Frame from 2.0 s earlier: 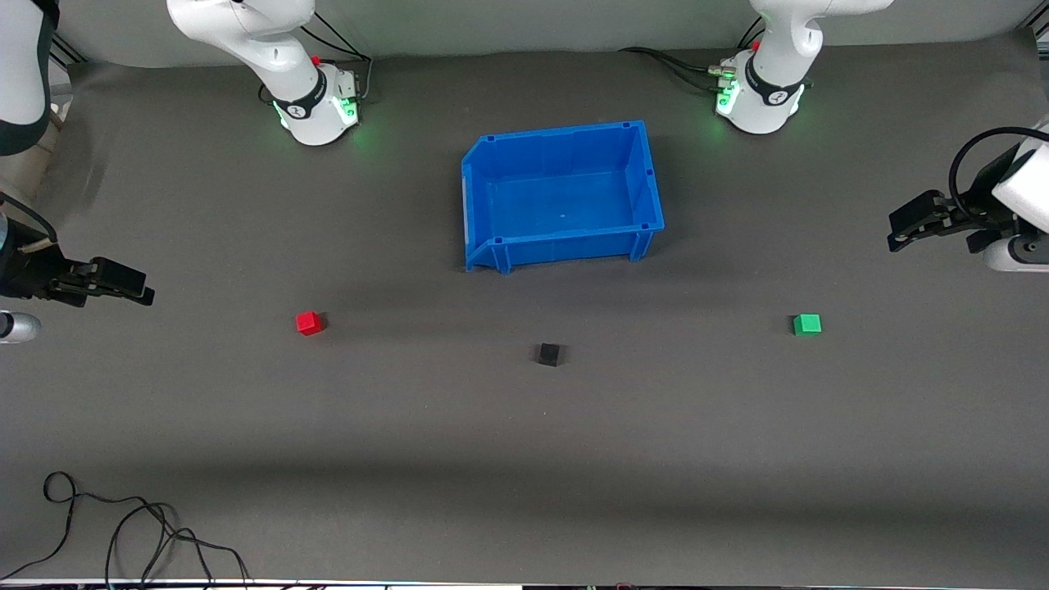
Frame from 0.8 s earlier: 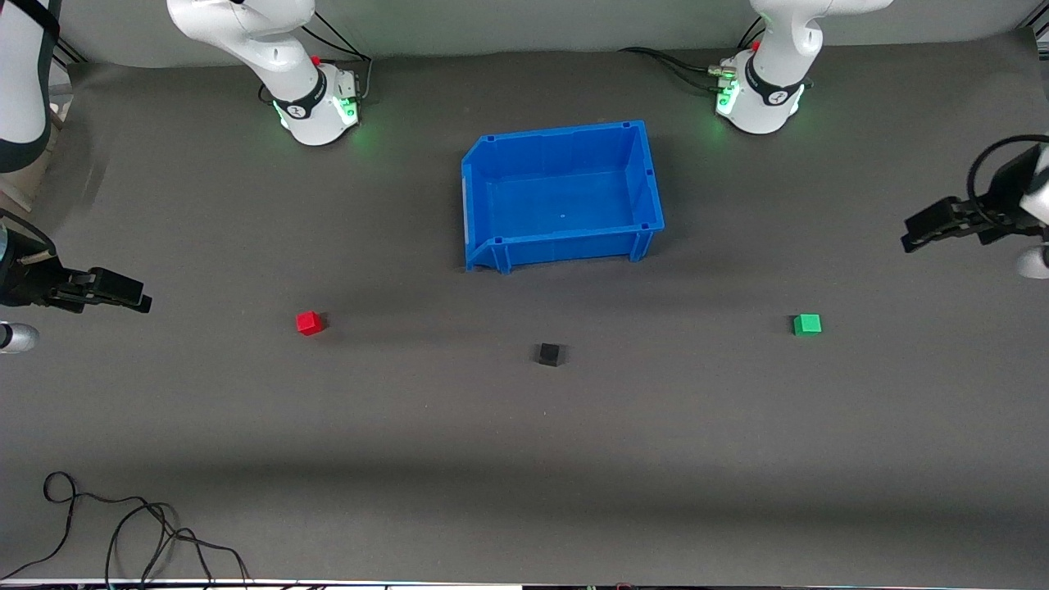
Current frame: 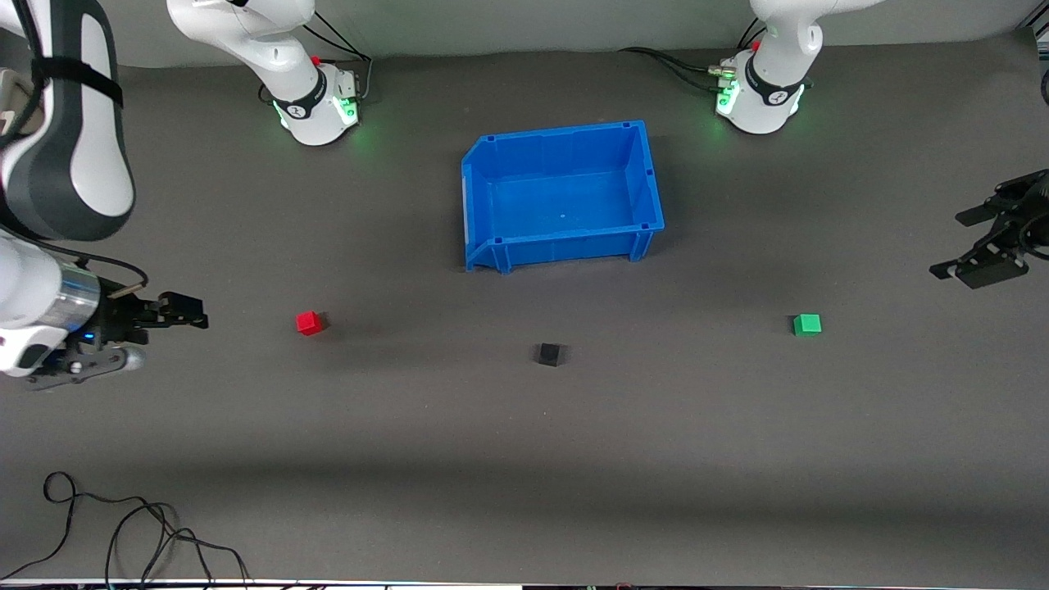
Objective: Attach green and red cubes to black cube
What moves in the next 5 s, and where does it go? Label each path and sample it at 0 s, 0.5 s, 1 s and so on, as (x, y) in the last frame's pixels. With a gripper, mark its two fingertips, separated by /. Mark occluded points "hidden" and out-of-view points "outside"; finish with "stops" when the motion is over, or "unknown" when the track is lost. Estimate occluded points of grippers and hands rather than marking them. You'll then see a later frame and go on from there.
green cube: (806, 325) (806, 325) (806, 325) (806, 325) (806, 325) (806, 325) (803, 319) (809, 332) (759, 355) (675, 361) (623, 371)
robot's left gripper: (934, 272)/(958, 223) (919, 301)/(918, 249) (863, 319)/(852, 272) (834, 332)/(823, 289) (818, 336)/(808, 295) (818, 336)/(809, 297) (810, 330)/(805, 308) (815, 342)/(810, 325) (767, 367)/(765, 349) (671, 371)/(673, 354) (624, 384)/(624, 366)
robot's right gripper: (150, 338)/(205, 323) (153, 340)/(201, 317) (172, 358)/(213, 322) (180, 378)/(210, 336) (246, 367)/(266, 325) (258, 354)/(268, 312) (289, 349)/(292, 309) (293, 348)/(294, 309) (298, 344)/(298, 308) (307, 341)/(306, 314) (305, 337)/(304, 320)

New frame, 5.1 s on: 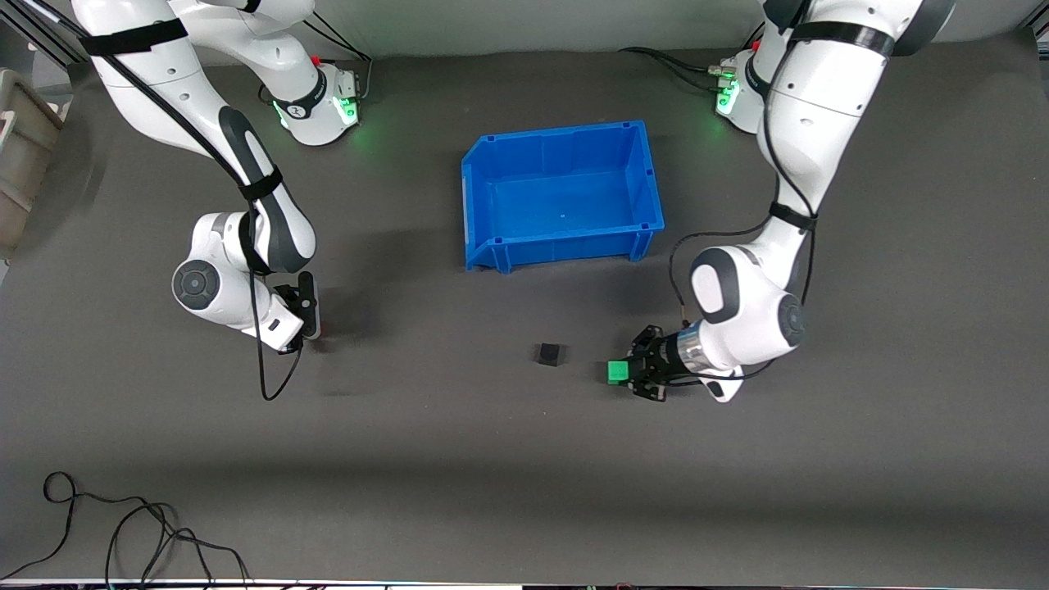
red cube: hidden (318, 340) (371, 351) (423, 362) (472, 366) (508, 364) hidden hidden hidden hidden (518, 367)
green cube: (618, 372) (583, 364) (569, 360) (557, 358) (552, 361) (550, 364) (549, 362) (551, 366) (553, 371) stops
black cube: (549, 354) (549, 354) (544, 357) (539, 360) (531, 363) (531, 364) (531, 364) (533, 367) stops
robot's left gripper: (620, 383)/(620, 365) (585, 375)/(584, 358) (563, 366)/(562, 349) (562, 368)/(560, 351) (552, 370)/(549, 352) (570, 390)/(565, 347) (655, 411)/(655, 363) (761, 385)/(773, 338) (845, 344)/(869, 301) (895, 313)/(940, 286) (913, 283)/(980, 279)
robot's right gripper: (305, 337)/(304, 320) (308, 350)/(308, 332) (367, 361)/(371, 343) (415, 380)/(421, 362) (467, 375)/(474, 358) (488, 373)/(494, 355) (501, 372)/(506, 354) (501, 373)/(505, 356) (507, 376)/(511, 359) (510, 379)/(514, 359) (495, 380)/(505, 337)

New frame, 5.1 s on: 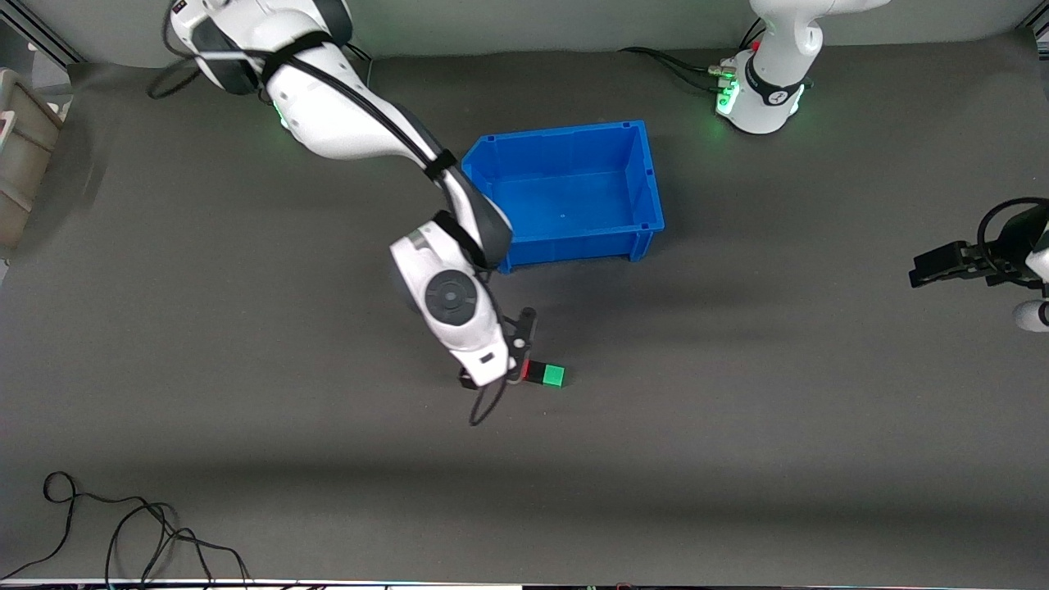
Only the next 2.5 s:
robot's left gripper: (914, 280)/(984, 279) (899, 267)/(970, 269) (900, 261)/(973, 263) (897, 257)/(970, 260) stops
robot's right gripper: (479, 375)/(490, 332) (349, 381)/(378, 338) (301, 368)/(350, 342) (269, 337)/(324, 327) (129, 313)/(182, 319) (96, 267)/(153, 272)

